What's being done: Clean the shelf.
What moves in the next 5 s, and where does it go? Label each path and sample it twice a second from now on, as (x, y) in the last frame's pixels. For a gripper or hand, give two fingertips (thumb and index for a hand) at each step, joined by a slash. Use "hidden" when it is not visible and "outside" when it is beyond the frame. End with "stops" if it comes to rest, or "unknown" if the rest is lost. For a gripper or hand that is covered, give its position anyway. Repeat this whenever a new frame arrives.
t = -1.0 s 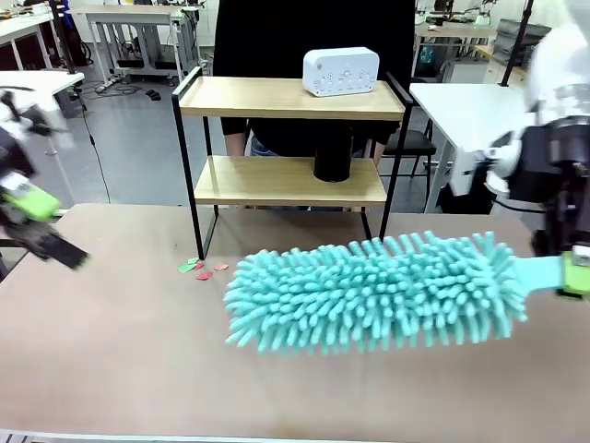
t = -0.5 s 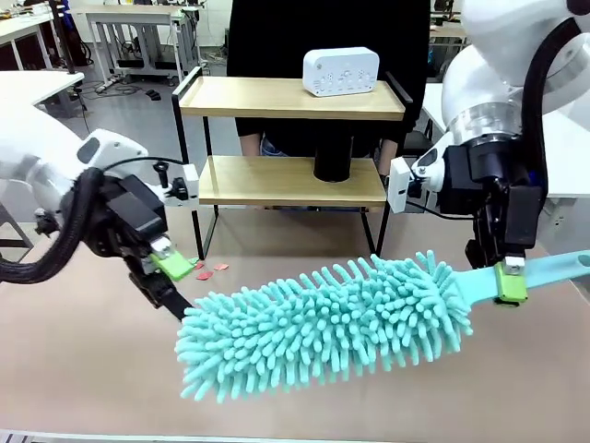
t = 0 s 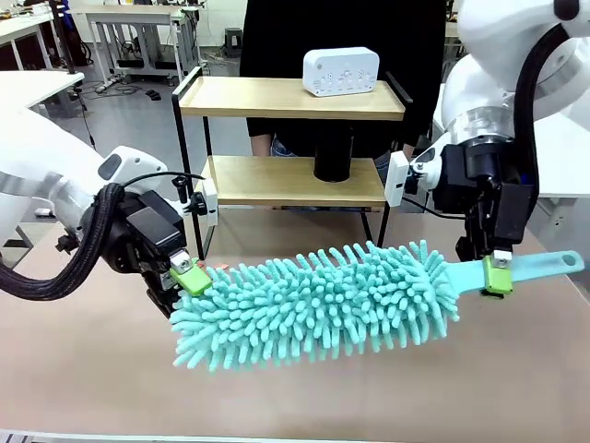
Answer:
turquoise microfiber duster: (369, 301) (359, 302) (348, 304) (347, 306) (341, 313) (222, 202) (129, 154) (42, 121) (20, 125) (40, 154) (48, 157)
hand on the left: (268, 195)/(265, 209) (269, 195)/(266, 209) (270, 195)/(267, 209) (270, 195)/(267, 209) (269, 195)/(265, 209) (268, 195)/(263, 209) (251, 191)/(244, 205) (230, 186)/(220, 200) (179, 163)/(178, 178) (110, 128)/(123, 145) (103, 118)/(107, 130)
hand on the right: (393, 180)/(395, 195) (391, 180)/(393, 195) (389, 180)/(391, 195) (389, 180)/(391, 195) (388, 180)/(390, 195) (386, 181)/(388, 196) (384, 182)/(385, 196) (382, 183)/(383, 197) (380, 182)/(380, 197) (378, 179)/(378, 195) (376, 180)/(375, 195)
robot's left gripper: (209, 294)/(215, 338) (237, 320)/(240, 335) (236, 325)/(240, 340) (236, 332)/(238, 341) (233, 335)/(235, 344) (133, 255)/(142, 266) outside outside outside/(2, 185) (22, 184)/(26, 194) (17, 180)/(24, 200)
robot's right gripper: (494, 292)/(498, 286) (477, 292)/(481, 286) (473, 294)/(477, 289) (471, 297)/(477, 288) (468, 298)/(486, 277) (517, 255)/(566, 210) (567, 242)/outside (562, 209)/outside (557, 211)/outside stops

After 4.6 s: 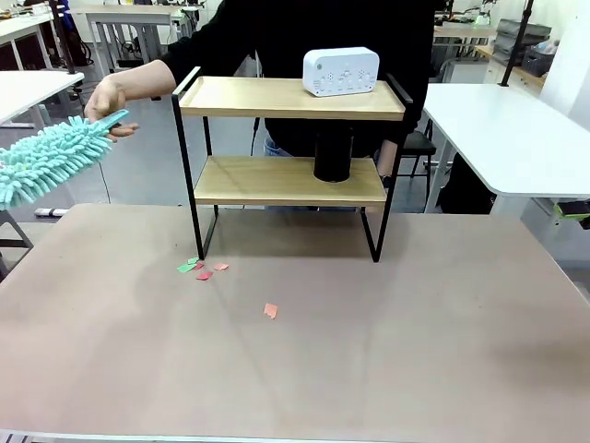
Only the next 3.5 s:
turquoise microfiber duster: (44, 160) (49, 156) (53, 152) (97, 67) (284, 26) (296, 40) (300, 36) (309, 30)
hand on the left: (96, 121)/(112, 138) (104, 118)/(106, 128) (112, 114)/(100, 118) (157, 76)/(155, 90) (274, 69)/(279, 79) (286, 93)/(291, 102) (290, 92)/(295, 101) (299, 85)/(304, 95)
hand on the right: (378, 179)/(377, 195) (376, 180)/(375, 196) (373, 181)/(372, 197) (372, 183)/(370, 198) (357, 194)/(353, 209) stops
robot's left gripper: (21, 185)/(25, 195) (10, 171)/(24, 208) (12, 173)/(24, 208) outside/(18, 216) (12, 163)/(33, 217) (149, 210)/(155, 260) (207, 221)/(205, 265) (205, 217)/(204, 261)
robot's right gripper: (560, 212)/outside (560, 212)/outside (560, 212)/outside (560, 212)/outside (559, 212)/outside (462, 193)/(497, 139) (392, 252)/(399, 199) (397, 268)/(399, 214)

